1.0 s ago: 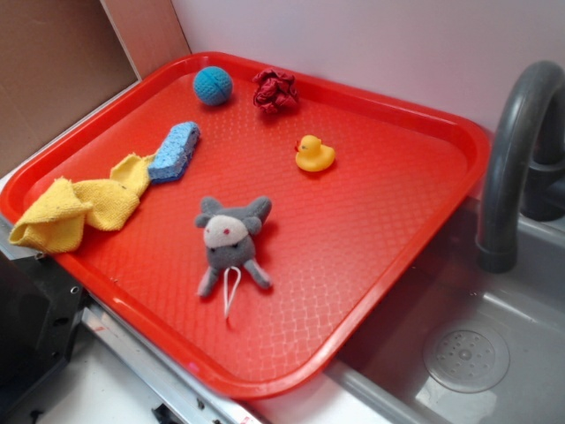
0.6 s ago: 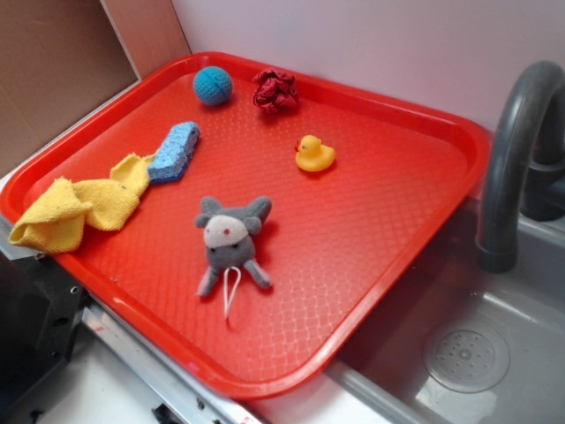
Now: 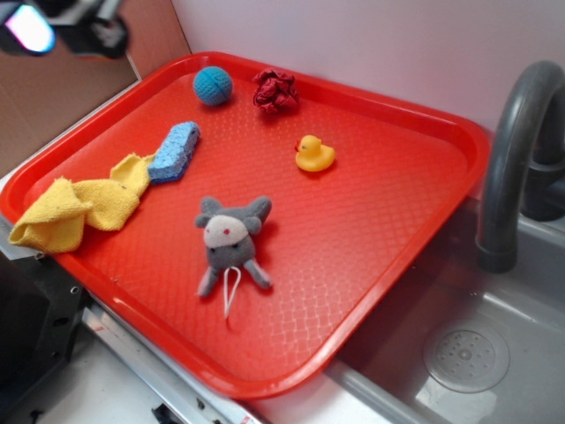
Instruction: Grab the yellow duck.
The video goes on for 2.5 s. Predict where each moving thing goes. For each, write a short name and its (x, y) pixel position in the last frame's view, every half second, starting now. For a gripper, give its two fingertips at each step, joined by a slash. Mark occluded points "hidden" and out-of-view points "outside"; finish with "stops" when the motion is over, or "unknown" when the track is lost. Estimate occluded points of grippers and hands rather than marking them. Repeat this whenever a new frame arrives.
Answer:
robot's right gripper: (50, 63)/(110, 65) (185, 102)/(251, 107) (245, 124)/(308, 137) (272, 137)/(331, 154) (291, 160)/(336, 174) (289, 163)/(326, 173)

